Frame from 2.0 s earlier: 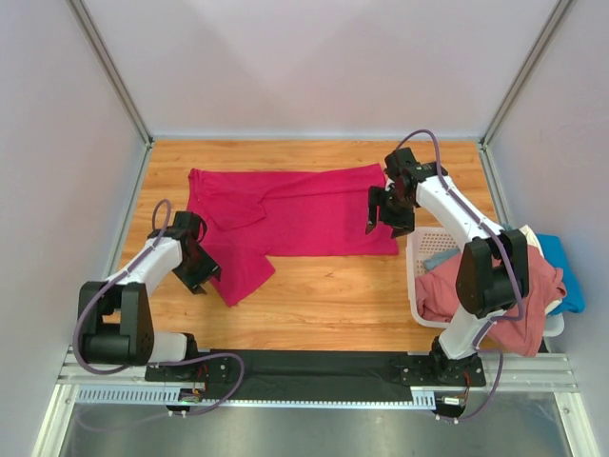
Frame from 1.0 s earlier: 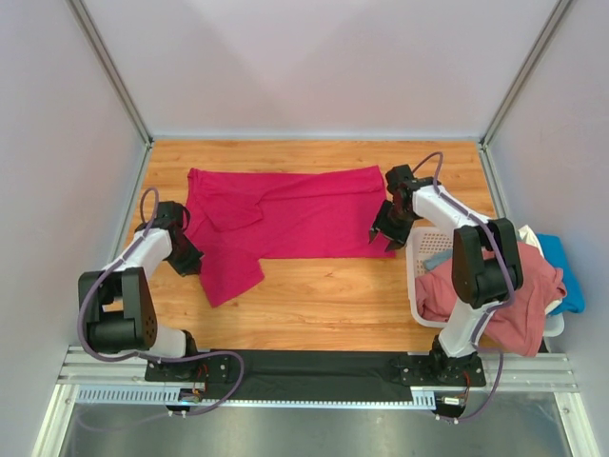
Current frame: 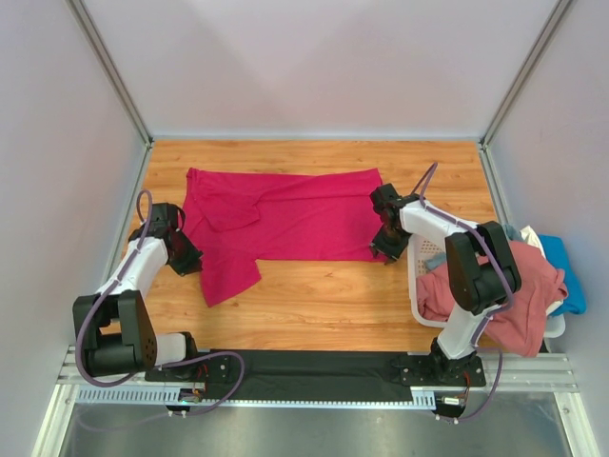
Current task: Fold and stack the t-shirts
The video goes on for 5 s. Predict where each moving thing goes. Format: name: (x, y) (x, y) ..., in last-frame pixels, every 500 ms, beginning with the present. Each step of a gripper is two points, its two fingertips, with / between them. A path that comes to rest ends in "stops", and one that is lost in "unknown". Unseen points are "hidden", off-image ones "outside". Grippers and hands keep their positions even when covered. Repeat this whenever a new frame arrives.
magenta t-shirt: (278, 223) (278, 223) (280, 215) (283, 203) stops
robot's left gripper: (200, 268)/(200, 268) (199, 267)/(199, 267) (197, 232)/(197, 232) (199, 197)/(199, 197) (201, 191)/(201, 191) (203, 188)/(203, 188) (204, 184)/(204, 184) (205, 182)/(205, 182) (192, 187)/(196, 185) (222, 204)/(223, 203) (212, 210)/(219, 207)
robot's right gripper: (378, 257)/(386, 262) (385, 259)/(385, 259) (379, 226)/(379, 226) (381, 205)/(381, 205) (379, 196)/(379, 196) (379, 195)/(379, 195) (380, 192)/(380, 192) (378, 189)/(381, 190) (383, 178)/(396, 183) (356, 195)/(367, 198) (361, 207)/(372, 210)

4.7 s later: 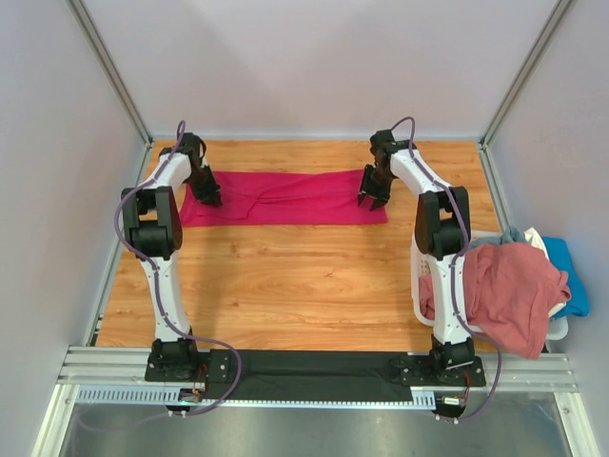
magenta t-shirt: (283, 198) (282, 199) (283, 199) (285, 201) (285, 202) (286, 200) (288, 213) (282, 231) (285, 230) (288, 229) (285, 234)
robot's left gripper: (219, 205)/(221, 204) (200, 208)/(206, 205) (192, 224)/(198, 220) (196, 210)/(208, 204) (221, 214)/(234, 208) (225, 215)/(236, 209) (223, 205)/(233, 202) (220, 197)/(231, 194) (238, 194)/(247, 191) (248, 188)/(255, 185) (268, 175)/(274, 172)
robot's right gripper: (360, 206)/(370, 209) (361, 206)/(372, 210) (361, 207)/(373, 210) (362, 212)/(381, 215) (352, 195)/(381, 198) (347, 211)/(376, 212) (333, 250)/(363, 251) (300, 253)/(333, 251) (314, 261)/(341, 247) (308, 272)/(333, 259) (279, 289)/(309, 281)

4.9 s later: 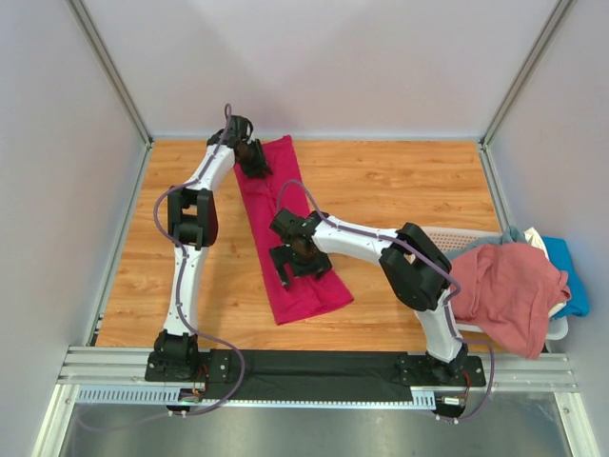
robot's left gripper: (265, 177)/(271, 173) (267, 174)/(276, 171) (236, 199)/(246, 197) (238, 306)/(249, 299) (243, 322)/(254, 314) (242, 322)/(252, 314) (239, 321)/(254, 309) (248, 317)/(259, 308) (255, 315)/(257, 313) (255, 317)/(255, 317) (251, 322)/(251, 322)
robot's right gripper: (288, 289)/(316, 279) (269, 284)/(300, 280) (320, 274)/(339, 273) (324, 297)/(339, 298) (325, 306)/(337, 308) (323, 308)/(333, 311) (322, 308)/(332, 311) (321, 308)/(331, 311) (322, 308)/(329, 311) (321, 321)/(321, 321) (328, 325)/(328, 325)

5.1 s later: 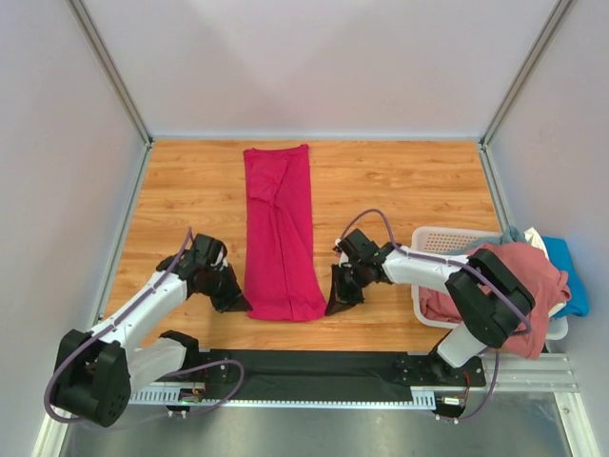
magenta t-shirt: (281, 236) (279, 211) (279, 205) (279, 203) (278, 202) (278, 202) (278, 202) (278, 203) (281, 207) (287, 213) (287, 213)
robot's left gripper: (251, 308)/(251, 308) (248, 236)/(248, 236) (250, 210)/(250, 210) (250, 209)/(250, 209) (246, 205)/(249, 203) (247, 208)/(252, 205) (269, 209)/(272, 207) (261, 201)/(264, 198) (250, 182)/(257, 178) (243, 246)/(252, 241) (256, 276)/(262, 263)
robot's right gripper: (326, 313)/(326, 313) (311, 231)/(311, 231) (311, 206)/(311, 206) (309, 201)/(309, 201) (309, 195)/(310, 196) (315, 192)/(324, 198) (300, 229)/(303, 230) (303, 235)/(306, 236) (311, 249)/(316, 251) (317, 254)/(334, 260) (315, 256)/(326, 269)

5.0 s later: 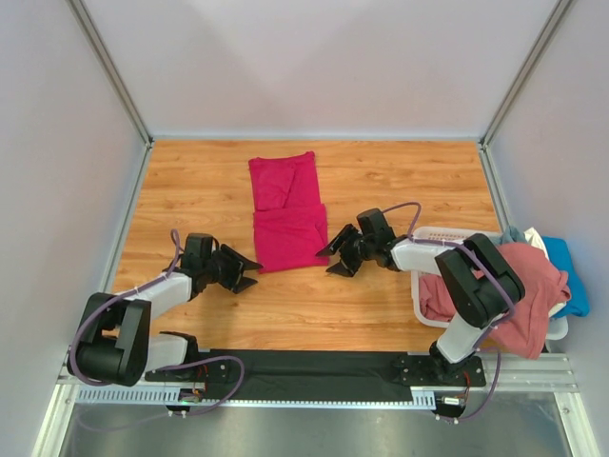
magenta t-shirt: (287, 213) (287, 213) (287, 213) (288, 214) (287, 242) (291, 259) (292, 246) (293, 240) (294, 232) (291, 226) (290, 226)
robot's left gripper: (256, 279)/(261, 266) (259, 277)/(263, 262) (262, 273)/(263, 264) (262, 267)/(262, 267) (249, 292)/(249, 292) (237, 297)/(237, 297) (247, 244)/(247, 244) (256, 215)/(256, 215) (262, 198)/(262, 198) (256, 173)/(263, 169) (248, 185)/(262, 180)
robot's right gripper: (316, 255)/(326, 268) (319, 254)/(326, 266) (319, 254)/(324, 264) (322, 263)/(322, 263) (316, 291)/(316, 291) (319, 308)/(319, 308) (325, 254)/(325, 254) (329, 231)/(329, 231) (331, 215)/(332, 215) (339, 183)/(349, 190) (321, 192)/(334, 198)

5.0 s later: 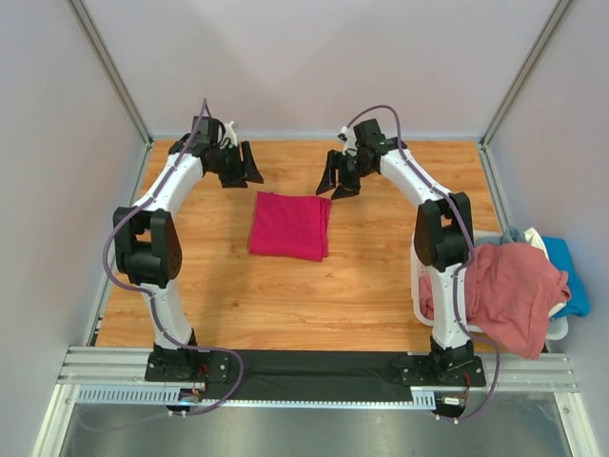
magenta t-shirt: (290, 226) (290, 226) (292, 225) (299, 223) (307, 219) (313, 217) (313, 217) (312, 217) (312, 217) (315, 215) (373, 205)
robot's left gripper: (248, 185)/(263, 181) (254, 193)/(264, 191) (255, 195)/(263, 193) (255, 199)/(263, 197) (277, 216)/(282, 214) (265, 204)/(272, 202) (256, 235)/(264, 233) (253, 234)/(261, 232) (252, 234)/(260, 232) (245, 239)/(252, 237) (244, 271)/(251, 268)
robot's right gripper: (319, 193)/(332, 198) (317, 196)/(328, 198) (322, 202)/(323, 202) (334, 200)/(334, 200) (345, 199)/(348, 200) (346, 201)/(367, 204) (335, 196)/(353, 202) (335, 201)/(353, 207) (334, 201)/(348, 206) (346, 199)/(346, 199) (426, 186)/(426, 186)

